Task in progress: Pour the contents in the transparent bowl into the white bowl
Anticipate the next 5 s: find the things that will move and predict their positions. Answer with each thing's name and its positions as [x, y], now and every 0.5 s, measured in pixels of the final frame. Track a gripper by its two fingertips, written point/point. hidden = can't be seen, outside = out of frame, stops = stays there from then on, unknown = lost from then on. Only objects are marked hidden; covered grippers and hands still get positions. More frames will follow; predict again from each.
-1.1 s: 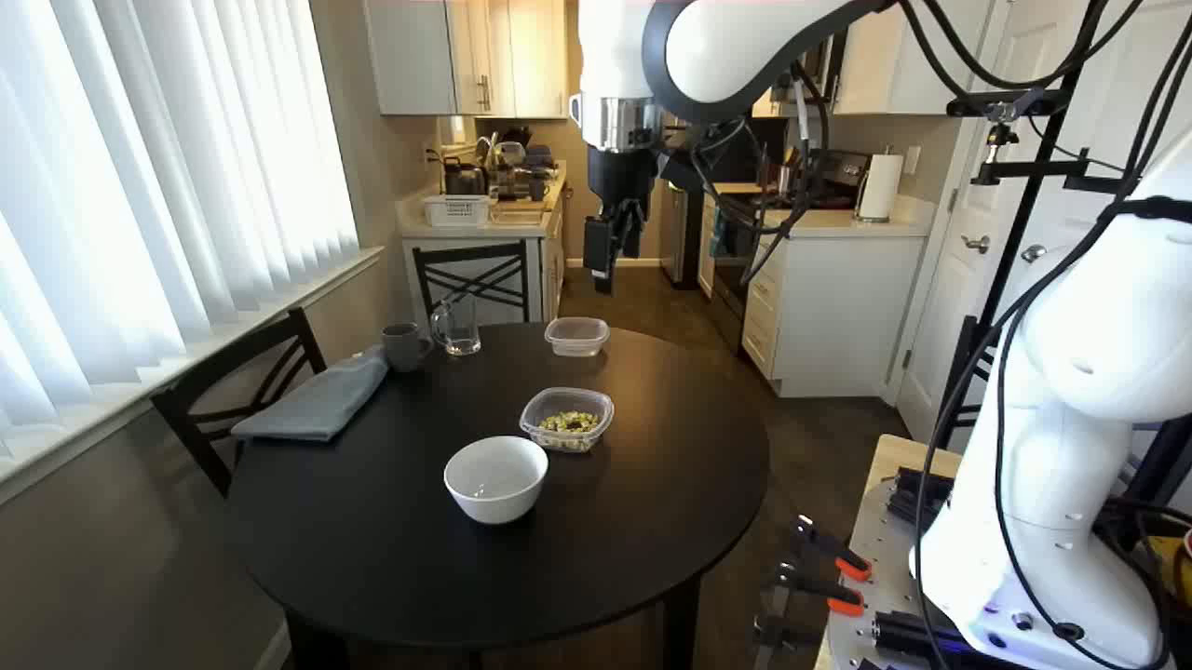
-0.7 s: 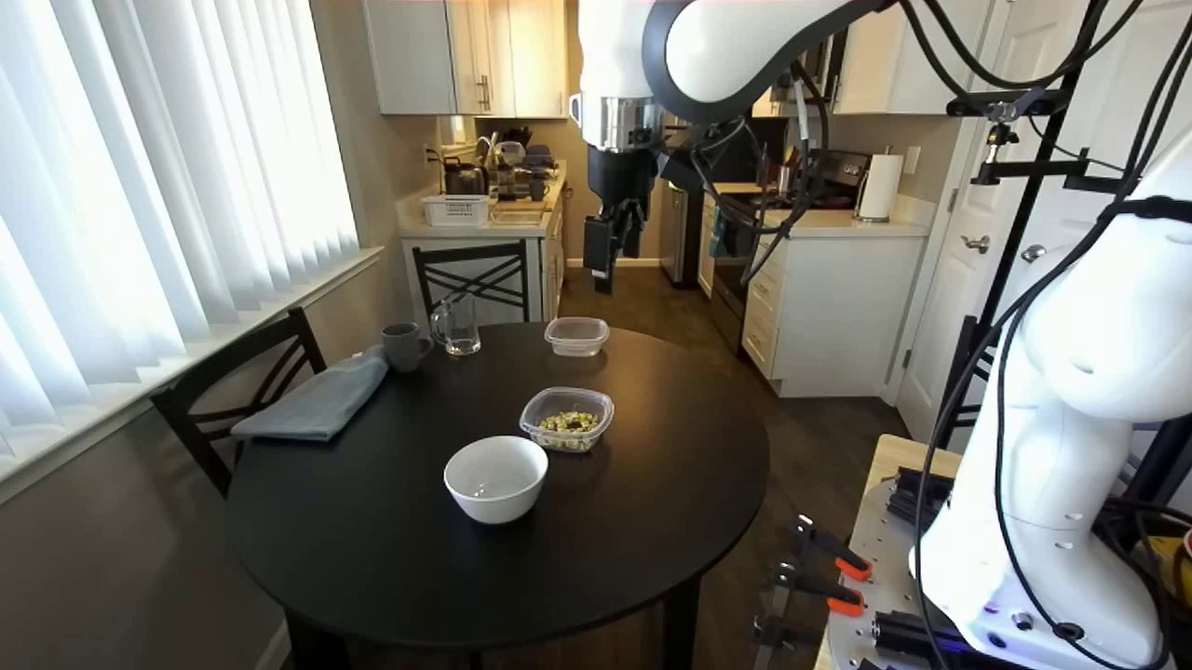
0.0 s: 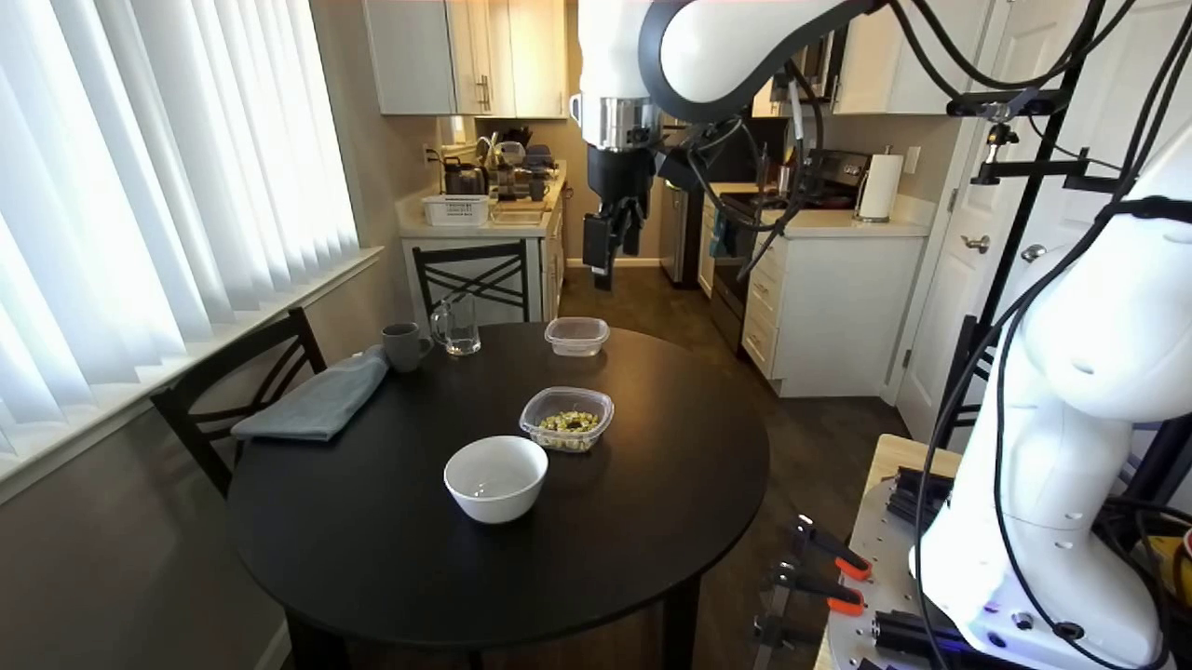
gripper: [630, 254]/[604, 286] [619, 293]/[599, 321] [606, 336]/[597, 366] [600, 338]/[591, 366] [599, 355]/[590, 383] [592, 399]/[588, 425] [577, 430]/[575, 453] [561, 446]/[562, 471] stops

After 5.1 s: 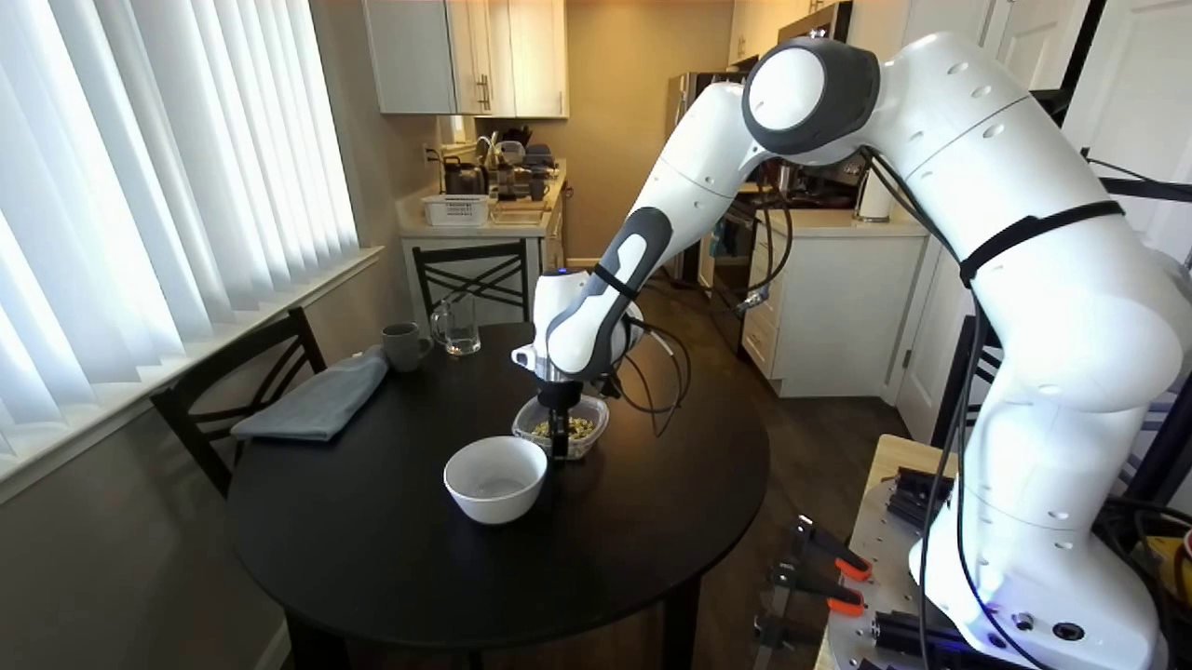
transparent plastic bowl: [561, 426] [548, 428] [551, 421] [534, 412] [510, 411] [482, 419] [466, 413] [459, 403] [450, 394] [459, 376] [465, 380]
yellow food pieces: [563, 434] [548, 437] [551, 434] [532, 425] [510, 426] [482, 434] [466, 436] [458, 434] [447, 427] [462, 419] [494, 469]
gripper: [557, 450]/[558, 467] [557, 450]/[557, 454] [558, 439]/[558, 441] [539, 428]/[538, 430] [510, 426]/[510, 427] [485, 432]/[484, 433] [469, 410]/[469, 410] [469, 391]/[469, 389] [451, 373]/[451, 371] [460, 340]/[460, 337] [459, 347]/[458, 344]

